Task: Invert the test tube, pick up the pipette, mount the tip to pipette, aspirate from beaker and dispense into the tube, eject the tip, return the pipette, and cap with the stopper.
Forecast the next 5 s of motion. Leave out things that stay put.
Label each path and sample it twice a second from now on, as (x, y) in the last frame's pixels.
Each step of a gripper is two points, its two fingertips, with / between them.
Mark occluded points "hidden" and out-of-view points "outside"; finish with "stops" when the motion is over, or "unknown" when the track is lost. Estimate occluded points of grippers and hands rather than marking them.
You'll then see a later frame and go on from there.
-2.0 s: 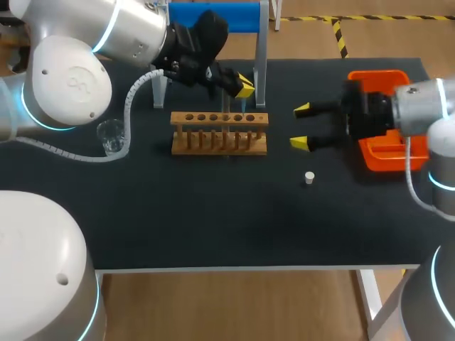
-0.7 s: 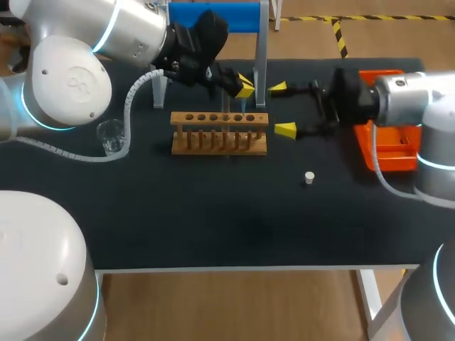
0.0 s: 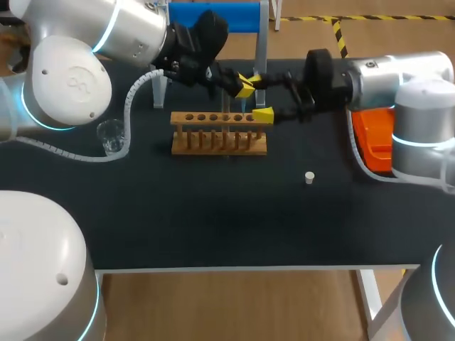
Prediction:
translucent blue pipette tip: (244, 99) (244, 99) (244, 99) (244, 99) (244, 99) (261, 108) (283, 119) (297, 123) (309, 127) (328, 132) (357, 139)
robot's left gripper: (252, 88)/(253, 90) (252, 88)/(253, 90) (252, 88)/(253, 90) (252, 88)/(253, 90) (252, 89)/(253, 91) (250, 83)/(255, 95) (247, 76)/(258, 103) stops
robot's right gripper: (249, 113)/(240, 88) (237, 113)/(232, 90) (233, 110)/(230, 95) (231, 110)/(229, 99) (230, 105)/(229, 103) (233, 108)/(233, 106) (266, 121)/(266, 119) (299, 129)/(298, 127) (299, 129)/(299, 127) (314, 134)/(313, 132) (345, 140)/(344, 138)

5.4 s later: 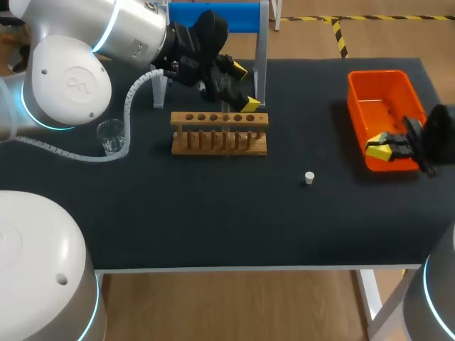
robot's left gripper: (247, 76)/(258, 103) (247, 76)/(258, 103) (247, 76)/(258, 103) (232, 72)/(245, 99) (184, 60)/(202, 82) (159, 58)/(188, 73) (160, 55)/(192, 68) (158, 55)/(191, 69) (150, 43)/(184, 51) (150, 35)/(184, 42) (152, 30)/(187, 35)

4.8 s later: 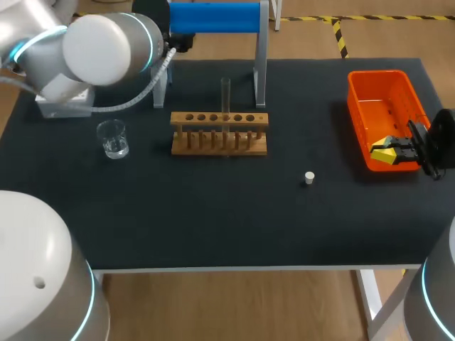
robot's left gripper: (151, 32)/(186, 37) (152, 27)/(187, 31) (157, 26)/(184, 28) (158, 21)/(180, 23) (157, 17)/(175, 18) (156, 17)/(172, 17) (157, 18)/(173, 19) stops

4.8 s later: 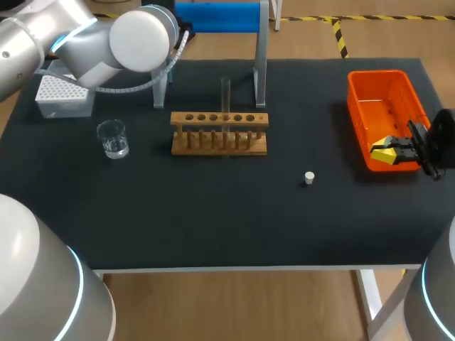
white and blue pipette: (165, 38) (165, 35) (166, 32) (166, 27) (166, 13) (163, 3) (156, 1) (158, 1) (161, 8) (164, 14) (178, 24)
robot's left gripper: (159, 20)/(174, 20) (160, 20)/(175, 21) (163, 20)/(172, 20) (161, 4)/(170, 5) outside outside outside outside outside outside outside

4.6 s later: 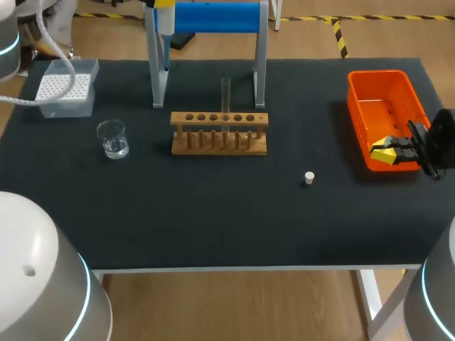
white and blue pipette: (165, 16) (182, 26) (200, 35) (226, 40) (241, 43) (245, 45) (250, 45) stops
robot's left gripper: outside outside (213, 11)/(214, 18) (235, 17)/(238, 25) (252, 21)/(254, 29) (254, 23)/(257, 31) (259, 23)/(262, 31) stops

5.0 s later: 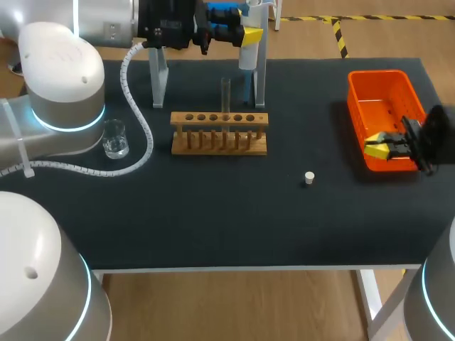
translucent blue pipette tip: (378, 145) (346, 135) (313, 124) (281, 114) (267, 120) (257, 118) (248, 117) (243, 115) stops
robot's right gripper: (361, 148)/(361, 145) (320, 127)/(320, 125) (286, 116)/(286, 114) (268, 118)/(267, 116) (253, 125)/(253, 123) (244, 121)/(243, 119) (235, 121)/(234, 119) (230, 118)/(229, 116) stops

